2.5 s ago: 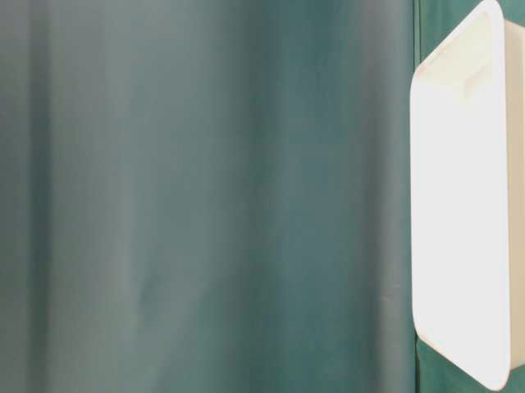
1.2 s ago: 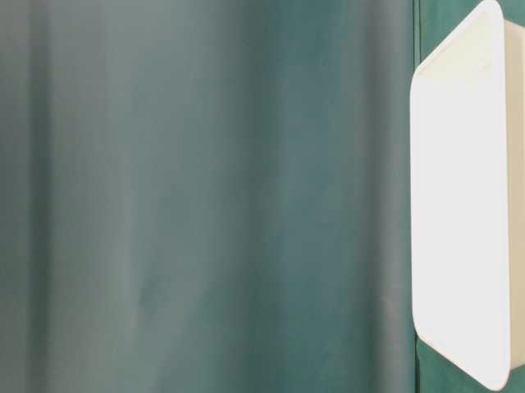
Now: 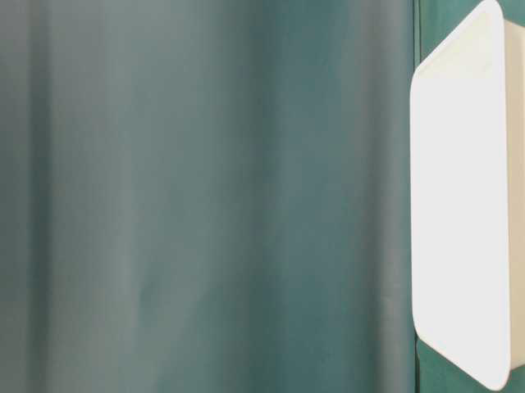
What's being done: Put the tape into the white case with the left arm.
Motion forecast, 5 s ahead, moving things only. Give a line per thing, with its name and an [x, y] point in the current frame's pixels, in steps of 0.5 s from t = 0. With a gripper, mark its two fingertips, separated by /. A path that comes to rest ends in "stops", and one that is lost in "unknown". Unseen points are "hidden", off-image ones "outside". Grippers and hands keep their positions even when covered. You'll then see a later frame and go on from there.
robot's left gripper: outside outside outside [384, 386]/outside [448, 332]/[481, 367] [501, 333]/outside outside outside outside outside outside

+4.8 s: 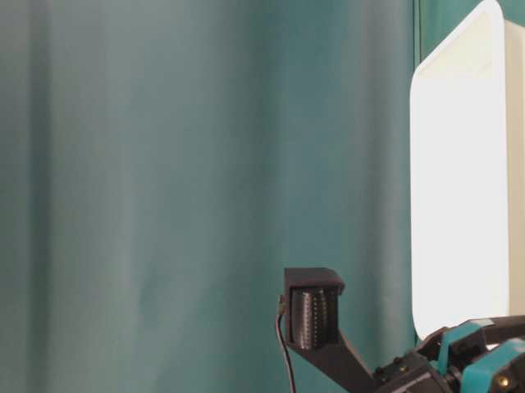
yellow tape roll: hidden hidden [450, 261] [433, 237] [435, 214] [459, 205] [481, 205] [489, 205] stops
robot's left gripper: outside outside [446, 265]/[457, 269] [392, 227]/[400, 226] [412, 205]/[421, 202] [432, 206]/[442, 202] [437, 208]/[452, 202] [431, 209]/[458, 198] [404, 224]/[430, 218] [403, 229]/[433, 236] [449, 241]/[477, 247]

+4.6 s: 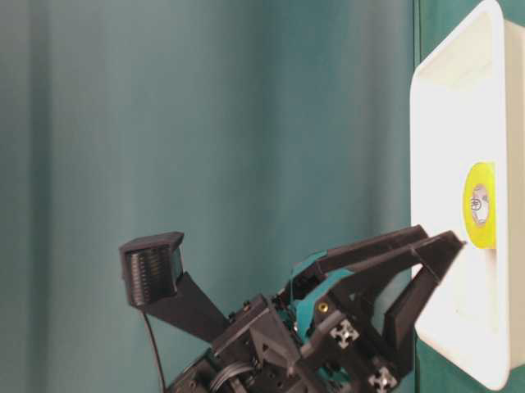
robot's left gripper: [413, 229]/[445, 237] [462, 248]/[487, 252] outside outside outside outside outside outside outside outside [515, 191]/outside

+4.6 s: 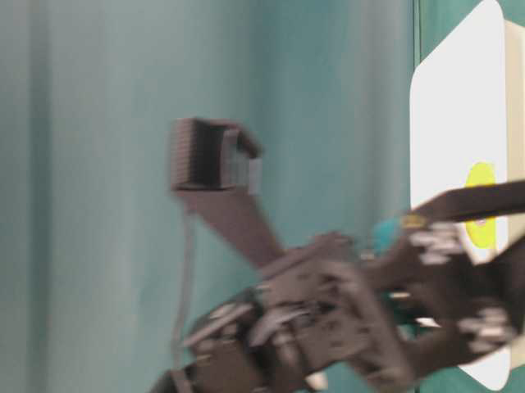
teal tape roll: hidden hidden [462, 285] [442, 293] [461, 294] [469, 297] [488, 295] stops
robot's left gripper: outside [511, 201]/[523, 198] [441, 267]/[449, 266] [416, 290]/[423, 289] [433, 293]/[441, 290] [445, 296]/[453, 294] [436, 300]/[463, 290] [433, 302]/[465, 290] [399, 292]/[430, 287] [405, 286]/[446, 306] [430, 296]/[488, 350]

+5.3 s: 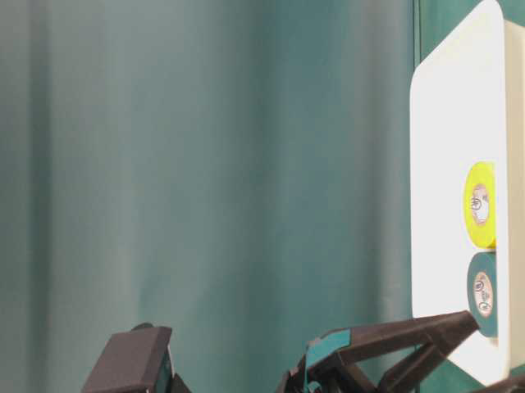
black tape roll: hidden hidden hidden hidden hidden hidden hidden hidden [517, 388] [480, 326] [437, 252]
robot's left gripper: [455, 314]/outside [461, 321]/outside outside outside outside outside outside outside outside [401, 277]/[413, 283] [391, 219]/[402, 221]

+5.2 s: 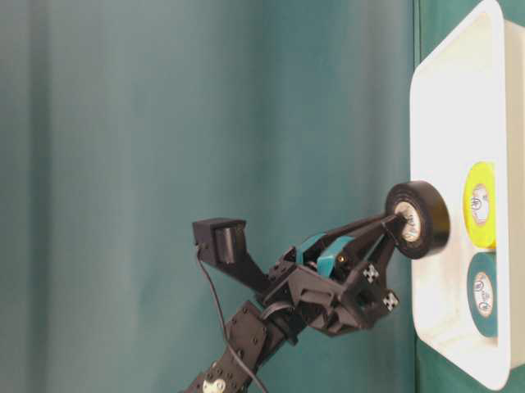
black tape roll: [418, 219] [419, 209] [450, 208] [460, 208] stops
robot's left gripper: [383, 215]/[394, 216] [384, 209]/[394, 208] [371, 210]/[411, 208] [373, 223]/[418, 223] [385, 260]/[439, 278] [406, 302]/[459, 334] [430, 351]/outside [426, 325]/[479, 369] [454, 234]/[518, 261] [492, 178]/outside outside

